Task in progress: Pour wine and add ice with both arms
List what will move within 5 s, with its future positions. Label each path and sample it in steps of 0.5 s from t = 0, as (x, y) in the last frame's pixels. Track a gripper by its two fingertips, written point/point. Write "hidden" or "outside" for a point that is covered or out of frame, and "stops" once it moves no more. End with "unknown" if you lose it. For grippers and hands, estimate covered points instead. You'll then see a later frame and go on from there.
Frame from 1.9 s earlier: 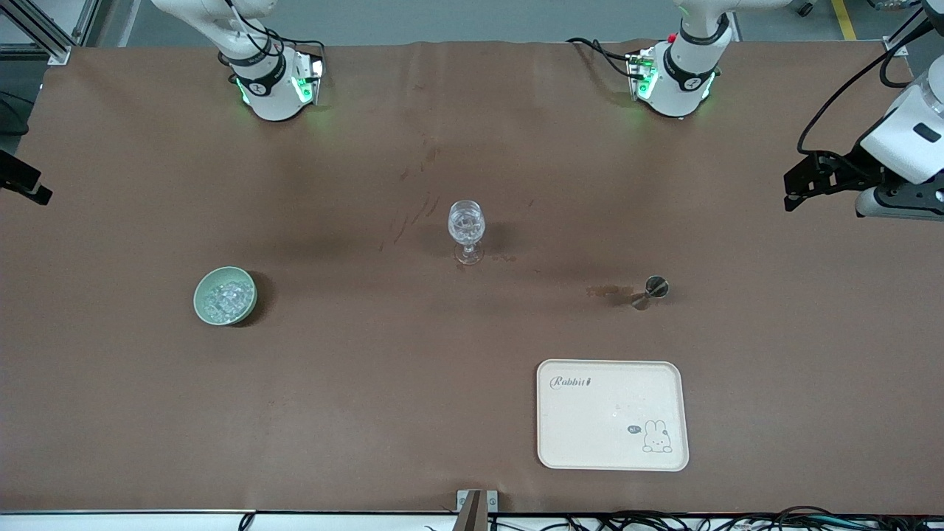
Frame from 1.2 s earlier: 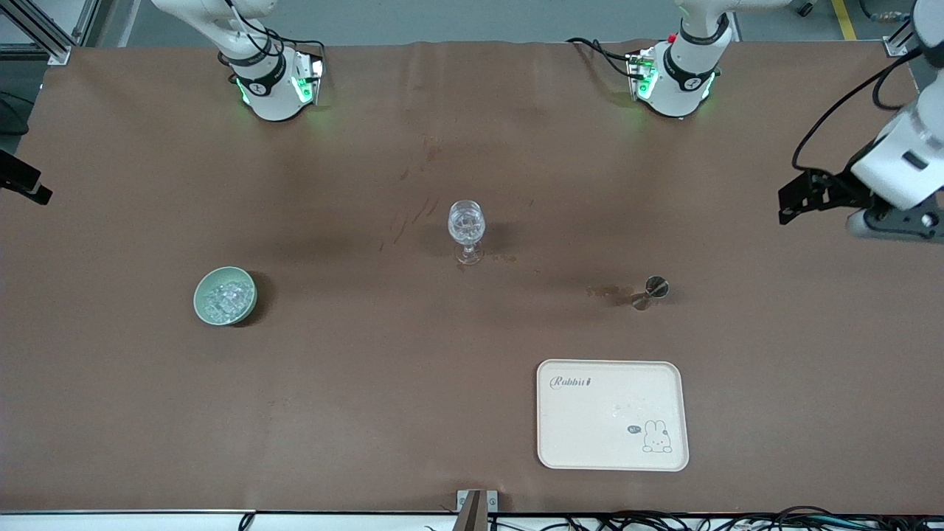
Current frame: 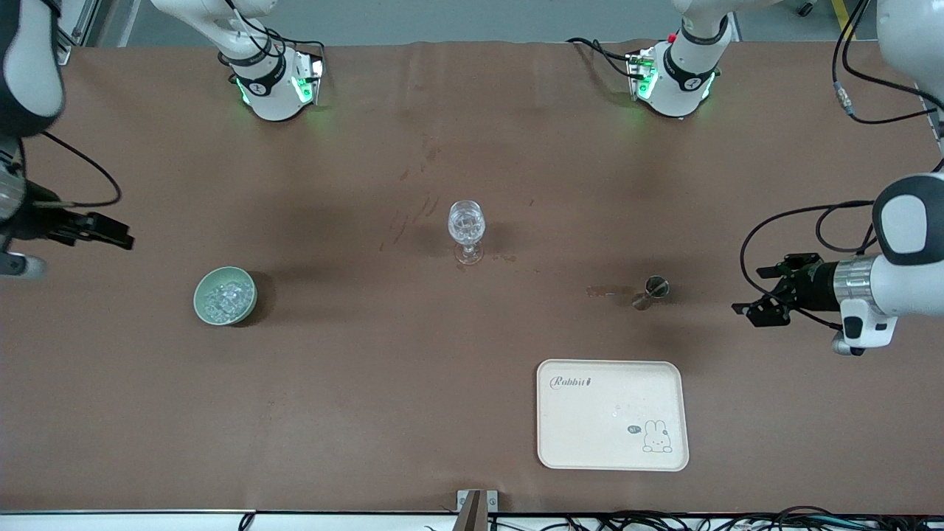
steel jigger: (651, 292) (651, 292) (651, 292) (651, 292) (651, 292) (650, 293) (649, 294) (648, 295) (641, 296) (615, 291) (564, 255)
clear ice cube: (233, 294) (233, 294) (233, 294) (233, 294) (233, 294) (233, 294) (233, 294) (233, 294) (233, 294) (223, 294) (157, 269)
robot's left gripper: (736, 307)/(759, 274) (703, 324)/(709, 292) (669, 320)/(674, 293) (655, 315)/(658, 294) (649, 310)/(652, 290) (645, 307)/(649, 290) (639, 304)/(641, 289) (640, 303)/(641, 294) (636, 304)/(637, 296) (606, 302)/(608, 292) (550, 266)/(553, 256)
robot's right gripper: (73, 239)/(126, 243) (143, 268)/(188, 270) (186, 288)/(223, 291) (205, 293)/(229, 296) (212, 294)/(232, 298) (215, 293)/(234, 297) (218, 294)/(235, 297) (219, 293)/(235, 296) (223, 294)/(233, 296) (215, 291)/(225, 293) (150, 294)/(161, 297)

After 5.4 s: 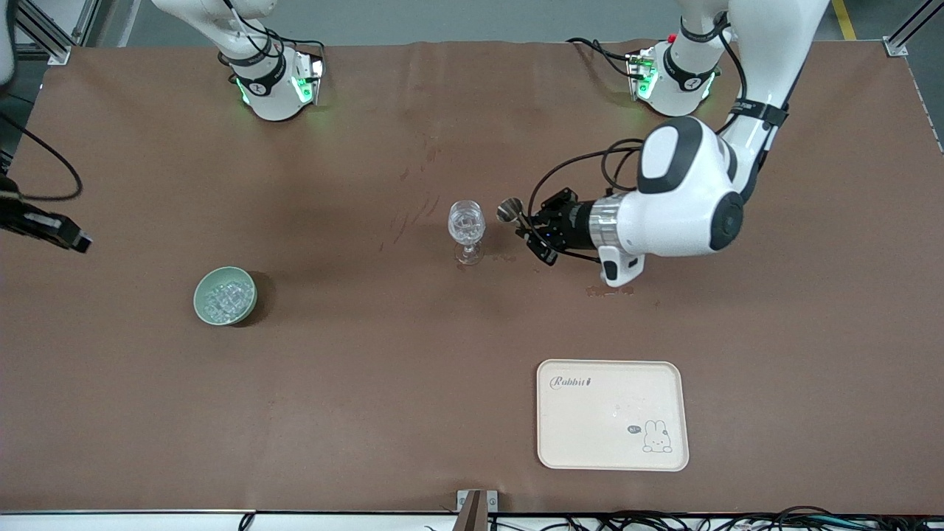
steel jigger: (515, 217) (504, 215) (493, 214) (483, 212) (486, 214) (495, 219) (497, 220) (498, 220) (504, 226) (528, 271) (565, 334)
clear ice cube: (86, 240) (75, 229) (65, 218) (55, 207) (56, 204) (56, 201) (56, 201) (56, 201) (61, 201) (131, 195) (254, 190)
robot's left gripper: (518, 232)/(522, 222) (505, 226)/(508, 216) (499, 223)/(502, 213) (496, 223)/(499, 213) (494, 222)/(497, 213) (495, 226)/(498, 217) (494, 230)/(497, 221) (497, 230)/(502, 222) (496, 223)/(501, 215) (536, 281)/(537, 270) (586, 372)/(586, 361)
robot's right gripper: (71, 242)/(84, 245) (37, 213)/(52, 215) (38, 213)/(53, 216) (38, 213)/(53, 216) (40, 212)/(55, 214) (41, 208)/(56, 210) (41, 208)/(56, 210) (41, 208)/(56, 210) (42, 208)/(57, 210) (93, 208)/(108, 211) (270, 189)/(284, 194)

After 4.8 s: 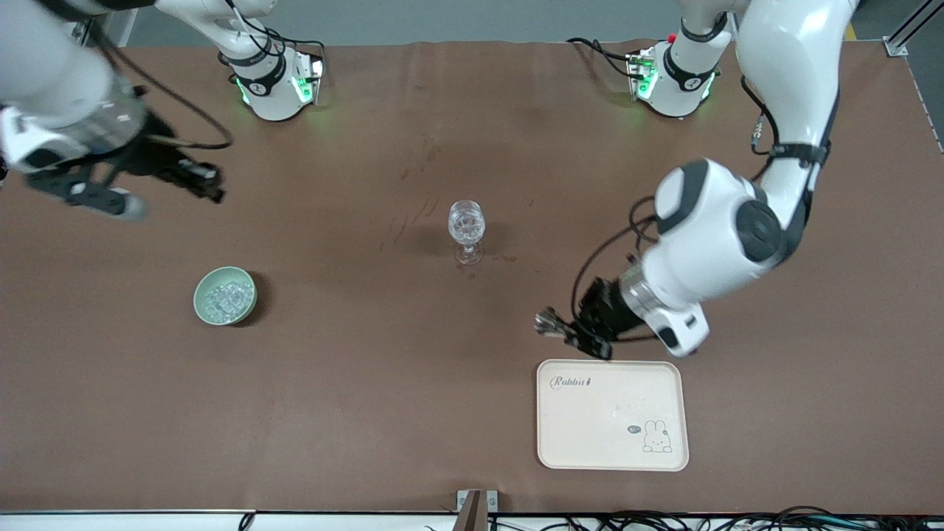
steel jigger: (553, 324) (585, 352) (616, 379) (639, 398) (636, 392) stops
clear ice cube: (220, 187) (312, 195) (405, 203) (475, 211) (476, 215) (476, 217) (472, 220) stops
robot's left gripper: (569, 343)/(569, 332) (601, 395)/(599, 384) (629, 409)/(626, 398) (630, 409)/(627, 399) (630, 398)/(627, 389) (632, 397)/(629, 387) (638, 408)/(626, 373) (657, 415)/(644, 372) (706, 394)/(713, 355) (692, 354)/(732, 329) (745, 286)/(810, 276)
robot's right gripper: (206, 193)/(220, 197) (373, 200)/(385, 205) (445, 204)/(456, 209) (451, 205)/(462, 210) (455, 206)/(466, 211) (455, 206)/(466, 211) (444, 201)/(477, 216) (386, 216)/(431, 238) (212, 232)/(268, 254) (41, 210)/(105, 225) outside/(38, 190)

